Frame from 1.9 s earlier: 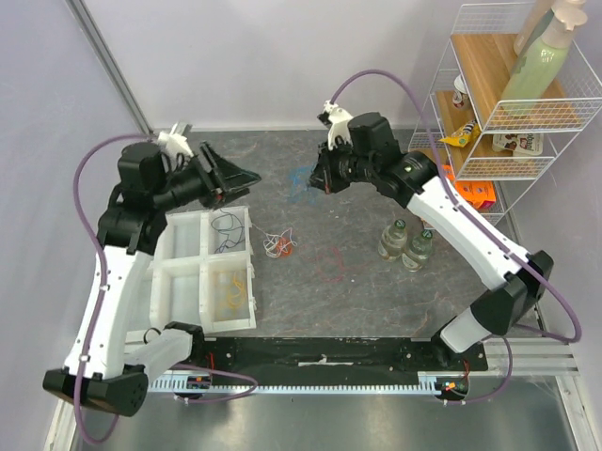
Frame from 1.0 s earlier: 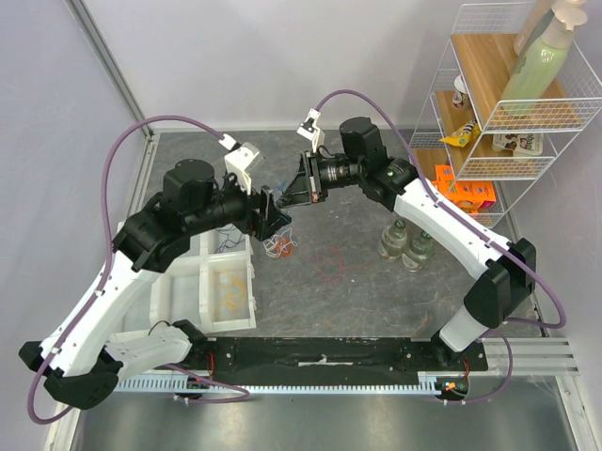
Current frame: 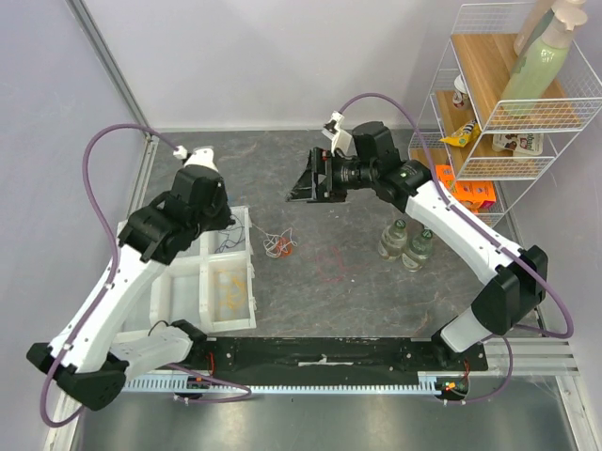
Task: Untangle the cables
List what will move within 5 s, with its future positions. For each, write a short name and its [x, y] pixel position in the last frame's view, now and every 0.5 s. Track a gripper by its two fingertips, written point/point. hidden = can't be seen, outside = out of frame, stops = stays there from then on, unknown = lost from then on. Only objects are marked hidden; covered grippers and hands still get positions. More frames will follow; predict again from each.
blue cable: [229, 205] [202, 228] [188, 243] [185, 247] [188, 248] [188, 248] hidden [188, 248] [188, 248] hidden hidden
thin pink cable: [332, 265] [332, 265] [332, 265] [332, 265] [332, 265] [332, 265] [329, 250] [322, 206] [319, 189] [317, 183] [315, 176]
robot's left gripper: [229, 211]/[229, 211] [203, 221]/[203, 221] [190, 232]/[193, 229] [190, 236]/[209, 214] [256, 224]/[274, 215] [273, 231]/[291, 225] [277, 237]/[297, 229] [286, 227]/[304, 222] [283, 198]/[300, 199] [289, 194]/[305, 193] [298, 200]/[305, 198]
robot's right gripper: [287, 199]/[306, 200] [299, 207]/[320, 207] [316, 218]/[338, 216] [318, 225]/[341, 221] [325, 255]/[341, 247] [337, 258]/[346, 255] [339, 258]/[339, 258] [326, 193]/[326, 193] [322, 142]/[322, 142] [322, 139]/[322, 139] [318, 133]/[318, 133]

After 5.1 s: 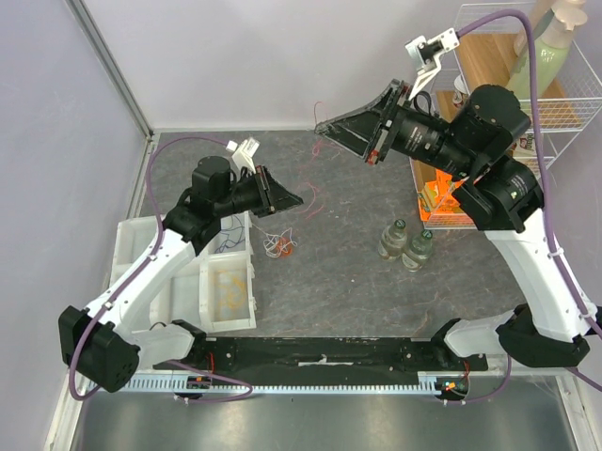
thin pink cable: [314, 174] [336, 159] [305, 175] [287, 199] [293, 211] [292, 231] [222, 164] [187, 186] [184, 248] [187, 274] [188, 289]
robot's left gripper: [300, 201]/[302, 200] [282, 204]/[282, 204] [260, 188]/[260, 188] [275, 178]/[278, 179] [283, 176]/[291, 184] [291, 178]/[293, 180] [219, 136]/[219, 136] [154, 128]/[154, 128] [136, 169]/[136, 169] [152, 229]/[152, 229] [180, 274]/[180, 274]
robot's right gripper: [319, 124]/[319, 124] [395, 79]/[395, 79] [344, 119]/[344, 119] [300, 159]/[300, 159] [294, 181]/[294, 181] [289, 184]/[289, 184] [298, 163]/[318, 158] [308, 162]/[331, 159] [313, 171]/[336, 169] [318, 180]/[340, 177] [320, 180]/[342, 177]

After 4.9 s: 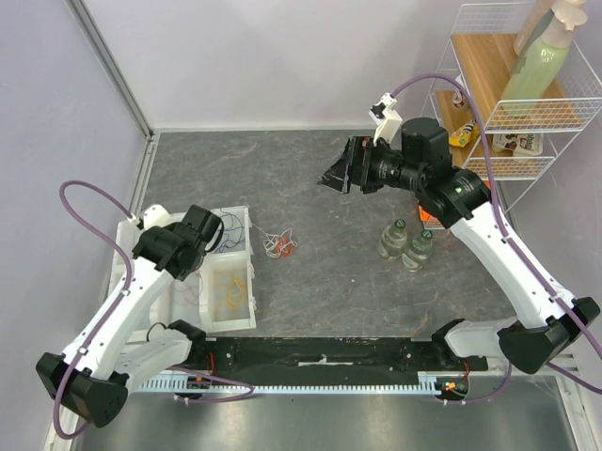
white cable: [278, 242] [278, 242] [278, 242] [278, 242] [278, 242] [278, 242] [278, 242] [275, 247] [291, 248] [299, 226] [308, 203]
orange cable: [282, 246] [282, 246] [282, 246] [282, 246] [282, 246] [282, 246] [282, 246] [281, 250] [292, 249] [297, 254] [302, 259]
robot's left gripper: [182, 263]/[182, 263] [177, 291]/[177, 291] [170, 299]/[179, 283] [158, 255]/[178, 228] [218, 230]/[237, 217] [232, 235]/[248, 226] [233, 235]/[249, 226] [234, 234]/[251, 226] [258, 235]/[271, 230] [276, 231]/[285, 227] [272, 218]/[286, 213]
robot's right gripper: [319, 179]/[341, 176] [323, 183]/[345, 181] [323, 193]/[345, 191] [279, 244]/[299, 239] [302, 250]/[311, 250] [296, 241]/[307, 245] [295, 236]/[306, 241] [294, 248]/[294, 248] [306, 228]/[306, 228] [313, 210]/[313, 210] [322, 179]/[322, 179]

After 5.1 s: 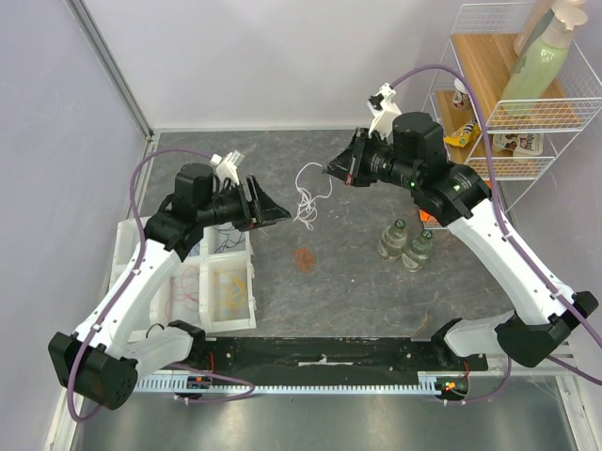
white cable: [310, 196] [308, 187] [306, 181] [300, 172] [299, 169] [300, 167] [300, 166] [312, 155] [331, 157] [326, 169] [304, 178]
robot's left gripper: [276, 219]/[289, 214] [285, 215]/[292, 212] [271, 224]/[281, 222] [282, 212]/[289, 209] [291, 210]/[296, 208] [298, 206]/[301, 203] [304, 200]/[306, 198] [284, 218]/[284, 218] [222, 215]/[222, 215] [179, 215]/[179, 215] [142, 214]/[142, 214]
robot's right gripper: [323, 169]/[323, 169] [321, 163]/[321, 163] [322, 149]/[322, 149] [317, 133]/[317, 133] [316, 128]/[316, 128] [316, 127]/[316, 127] [315, 128]/[315, 128] [360, 94]/[360, 94] [450, 107]/[450, 107] [464, 115]/[464, 115] [454, 129]/[454, 129]

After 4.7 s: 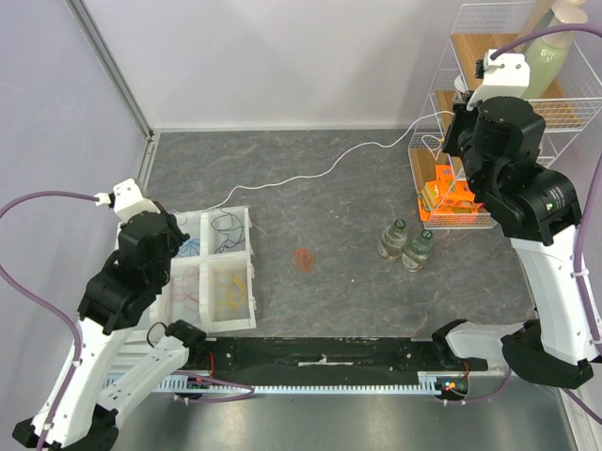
white cable: [320, 171] [292, 182] [297, 216] [301, 220] [298, 218] [291, 219] [290, 217] [287, 217] [283, 219] [284, 226] [285, 228]
robot's left gripper: [172, 216]/[172, 216] [148, 201]/[148, 201] [274, 181]/[274, 181] [294, 200]/[294, 200] [291, 203]/[292, 203] [281, 201]/[281, 201] [284, 202]/[288, 204] [282, 200]/[282, 200] [270, 201]/[270, 201] [280, 208]/[280, 208] [280, 206]/[280, 206]
robot's right gripper: [459, 117]/[459, 117] [424, 140]/[424, 140] [321, 211]/[321, 211] [300, 203]/[300, 203] [298, 198]/[298, 198] [296, 200]/[296, 200] [295, 199]/[295, 199] [292, 201]/[292, 201] [291, 202]/[291, 202] [287, 206]/[287, 206] [291, 214]/[291, 214]

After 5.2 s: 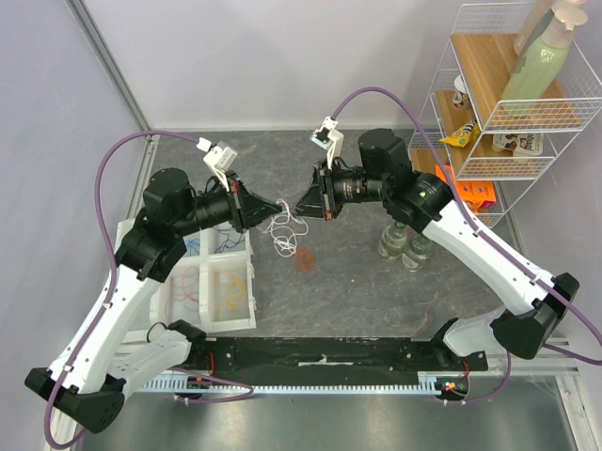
white cable: [285, 228] [284, 228] [284, 227] [283, 226] hidden hidden hidden hidden hidden [140, 240] [140, 240]
robot's left gripper: [281, 207]/[281, 207] [282, 209]/[282, 209] [283, 210]/[283, 210] [282, 207]/[282, 207] [221, 204]/[221, 204] [140, 214]/[140, 214] [130, 218]/[130, 218] [129, 235]/[138, 226] [187, 208]/[205, 196] [243, 233]/[255, 230] [255, 246]/[266, 244]
robot's right gripper: [290, 212]/[290, 212] [289, 211]/[289, 211] [287, 209]/[287, 209] [286, 205]/[287, 205] [318, 182]/[344, 178] [318, 206]/[342, 202] [330, 218]/[354, 213] [329, 219]/[354, 215] [318, 234]/[341, 230] [310, 266]/[316, 264] [316, 266]/[323, 262]

